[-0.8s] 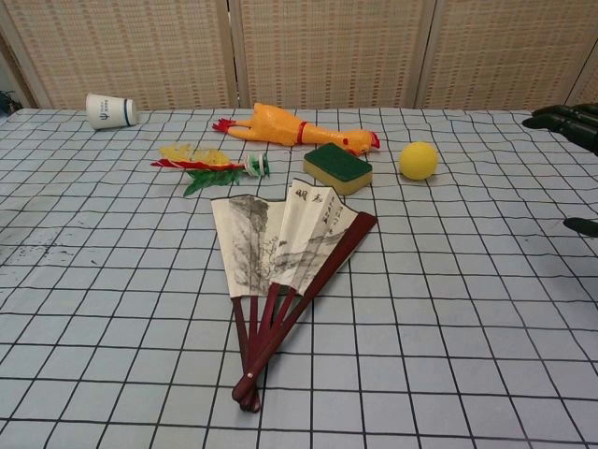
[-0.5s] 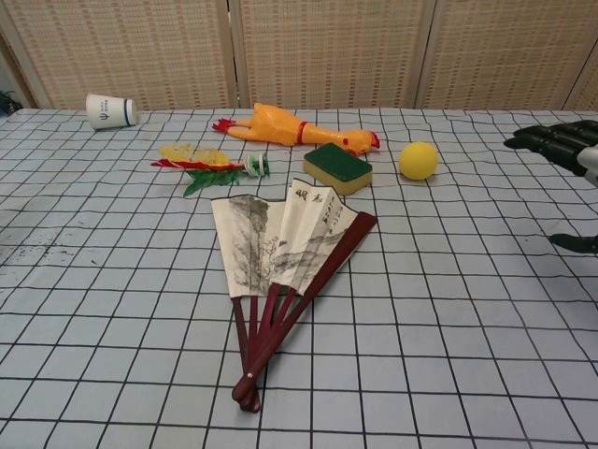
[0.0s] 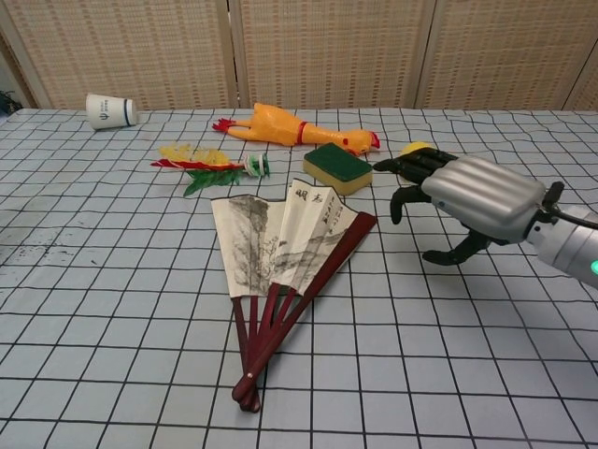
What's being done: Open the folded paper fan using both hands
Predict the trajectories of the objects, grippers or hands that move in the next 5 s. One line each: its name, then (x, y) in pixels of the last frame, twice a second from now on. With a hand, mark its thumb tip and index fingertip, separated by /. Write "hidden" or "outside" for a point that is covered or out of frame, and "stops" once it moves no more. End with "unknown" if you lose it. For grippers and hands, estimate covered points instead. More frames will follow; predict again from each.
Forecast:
paper folding fan: (281, 264) (279, 265) (278, 266) (271, 268) (238, 249) (173, 182) (111, 116) (83, 100) (74, 108) (77, 101) (80, 92)
right robot hand: (423, 255)/(396, 223) (362, 276)/(334, 247) (335, 278)/(308, 254) (322, 271)/(311, 263) (279, 220)/(272, 212) (233, 153)/(230, 145) (195, 98)/(194, 84) (164, 86)/(166, 71) (151, 93)/(155, 78) (151, 86)/(155, 72) (168, 79)/(171, 64)
left robot hand: outside outside outside outside outside outside outside (37, 153)/(22, 129) (77, 151)/(46, 125) (92, 150)/(61, 123) (72, 131)/(51, 111)

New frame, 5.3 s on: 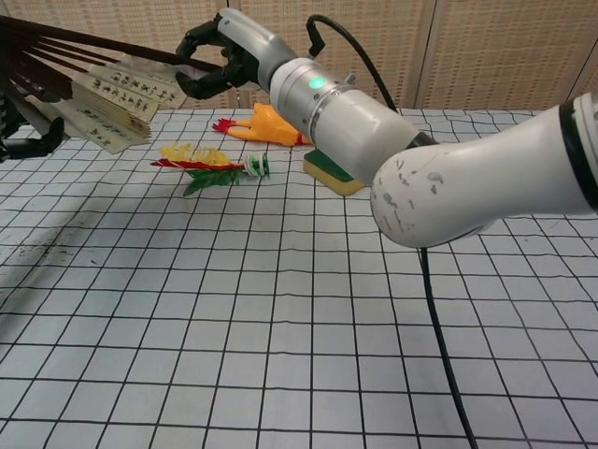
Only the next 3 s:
paper folding fan: (82, 86) (116, 82) (145, 82) (167, 86) (187, 129) (216, 187) (252, 221)
right robot hand: (178, 75)/(180, 60) (233, 52)/(235, 37) (278, 53)/(278, 42) (318, 71)/(317, 60) (345, 123)/(342, 113) (384, 192)/(367, 163) (454, 247)/(404, 168)
left robot hand: (61, 120)/(45, 103) (18, 116)/(15, 80) (12, 119)/(13, 100) (7, 123)/(11, 103) outside (9, 194)/(36, 168) outside

